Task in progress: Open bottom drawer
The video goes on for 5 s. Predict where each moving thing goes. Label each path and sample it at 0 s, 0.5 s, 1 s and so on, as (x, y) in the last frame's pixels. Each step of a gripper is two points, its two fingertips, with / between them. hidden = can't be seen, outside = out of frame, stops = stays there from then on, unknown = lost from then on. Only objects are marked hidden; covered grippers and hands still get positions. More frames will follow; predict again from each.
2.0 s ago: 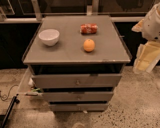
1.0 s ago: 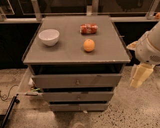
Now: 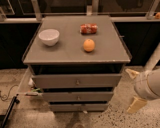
robot gripper with yellow fingers: (126, 70)/(127, 112) (126, 75)/(126, 117) (125, 79)/(124, 119) (120, 89)/(117, 126) (115, 96)/(111, 127) (112, 98)/(109, 127) (109, 99)/(106, 127) (106, 100)/(103, 127) (104, 102)/(103, 127) (104, 102)/(103, 127) (102, 102)/(102, 127)

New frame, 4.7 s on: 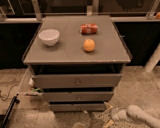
robot gripper with yellow fingers: (104, 102)/(104, 127) (101, 102)/(101, 127) (98, 102)/(99, 126) (97, 101)/(98, 124) (98, 101)/(97, 122) (97, 101)/(97, 122) (97, 101)/(96, 121) (97, 101)/(95, 120) (96, 101)/(94, 117) (94, 103)/(93, 112) (95, 109)/(96, 113)

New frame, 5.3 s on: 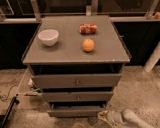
robot gripper with yellow fingers: (98, 114)/(98, 117) (97, 115)/(97, 117) (96, 112)/(97, 119) (96, 108)/(97, 123) (96, 104)/(97, 127) (97, 102)/(97, 125) (96, 101)/(96, 125) (95, 101)/(94, 123) (95, 101)/(94, 122) (95, 101)/(93, 120) (95, 102)/(93, 117)

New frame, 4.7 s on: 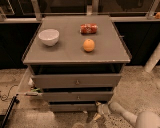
gray drawer with small knob: (78, 106) (78, 107) (78, 108) (78, 109) (78, 109) (78, 109) (78, 109) (78, 109) (78, 110) (78, 111) (78, 111)
robot gripper with yellow fingers: (96, 101)/(93, 120) (94, 103)/(92, 115) (92, 104)/(92, 110) (92, 106)/(92, 112) (93, 106)/(92, 112) (93, 104)/(93, 115) (94, 103)/(93, 117) (94, 103)/(94, 118) (94, 106)/(94, 117) (94, 109)/(94, 116) (94, 110)/(94, 117)

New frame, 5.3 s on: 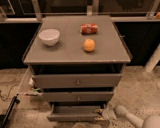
gray drawer with small knob: (78, 112) (78, 112) (78, 112) (79, 112) (79, 113) (79, 114) (79, 115) stops
robot gripper with yellow fingers: (94, 111)/(94, 118) (94, 111)/(94, 118) (94, 111)/(94, 118) (97, 110)/(97, 122) (102, 109)/(100, 127) (101, 113)/(100, 126) (100, 117)/(100, 125) (100, 117)/(100, 125) (100, 117)/(100, 125) (100, 117)/(100, 126) (101, 117)/(100, 127)

